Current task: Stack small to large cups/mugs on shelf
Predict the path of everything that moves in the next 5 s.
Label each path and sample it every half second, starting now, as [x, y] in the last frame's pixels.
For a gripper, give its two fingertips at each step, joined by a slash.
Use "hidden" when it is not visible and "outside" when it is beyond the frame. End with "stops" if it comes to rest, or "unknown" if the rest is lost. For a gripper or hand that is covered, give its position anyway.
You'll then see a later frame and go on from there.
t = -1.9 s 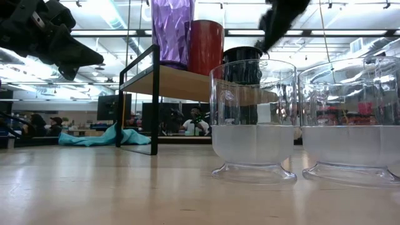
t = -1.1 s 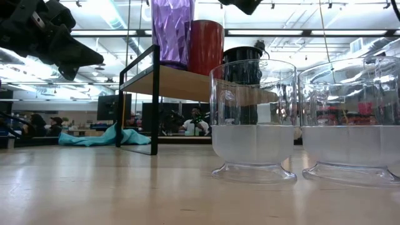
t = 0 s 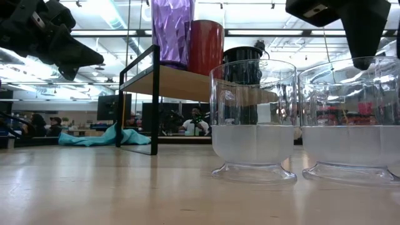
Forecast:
clear footed glass mug: [355, 121] [342, 122] [342, 122] [341, 120] [329, 86] [309, 55] [292, 46] [280, 50] [268, 53] [261, 55] hidden
robot's right gripper: outside/[364, 69] [397, 59]/[380, 63] outside/[369, 72] [387, 92]/[376, 93] [370, 65]/[369, 65] [319, 33]/[318, 33] [301, 38]/[300, 38] [280, 48]/[280, 48] [272, 53]/[272, 53] [261, 52]/[261, 52] [254, 56]/[253, 56]

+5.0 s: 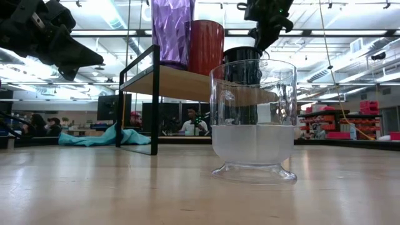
robot's right gripper: [254, 56]/[253, 56] [253, 56]/[253, 57] [253, 59]/[252, 59] [256, 67]/[255, 67] [256, 67]/[254, 68] [253, 67]/[251, 68] [254, 68]/[251, 69] [251, 60]/[248, 61] [255, 37]/[252, 41] [255, 25]/[248, 35] outside/[238, 10]

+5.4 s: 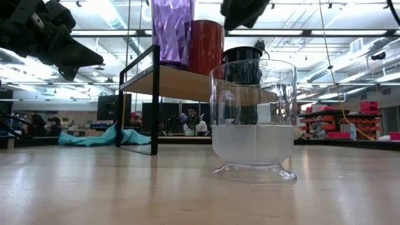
clear footed glass mug: [253, 121] [253, 121] [253, 121] [253, 121] [255, 121] [257, 120] [261, 100] [275, 66] [290, 59] [291, 60] [281, 67]
robot's right gripper: [238, 7]/[230, 27] [259, 3]/[240, 25] [316, 48]/[278, 56] [303, 78]/[272, 80] [294, 79]/[279, 80] [298, 98]/[294, 98] [290, 85]/[289, 85] [292, 37]/[291, 37] [300, 37]/[300, 37] [301, 48]/[301, 48] [287, 60]/[287, 60]

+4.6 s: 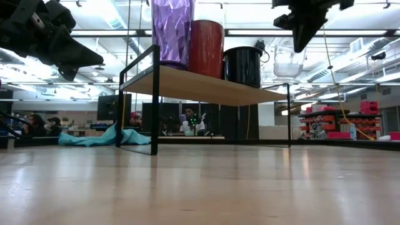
clear footed glass mug: [289, 61] [279, 69] [273, 73] [272, 74] stops
robot's right gripper: [298, 52]/[298, 52] [286, 61]/[285, 61] [280, 66]/[279, 66] [278, 67]/[276, 67] [274, 67]/[271, 67] [273, 66]/[270, 66] [273, 66]/[270, 66] [269, 53]/[264, 54] [274, 25]/[271, 29] [281, 11]/[279, 19] [285, 13]/[282, 23]

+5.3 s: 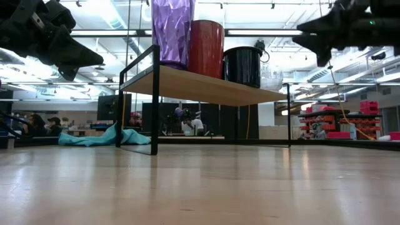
robot's right gripper: [296, 28]/[292, 39] [309, 44]/[302, 54] [313, 41]/[304, 52] stops

